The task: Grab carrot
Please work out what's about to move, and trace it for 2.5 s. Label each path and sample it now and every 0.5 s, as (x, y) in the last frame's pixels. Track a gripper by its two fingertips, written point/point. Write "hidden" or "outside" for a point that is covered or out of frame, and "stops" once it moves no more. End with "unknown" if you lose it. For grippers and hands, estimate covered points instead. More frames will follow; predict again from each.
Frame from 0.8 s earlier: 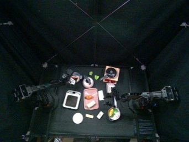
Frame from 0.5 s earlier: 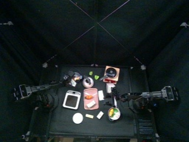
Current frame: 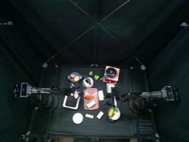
robot's left gripper: (83, 90)/(85, 96) (88, 94)/(89, 100) (90, 95)/(91, 102) stops

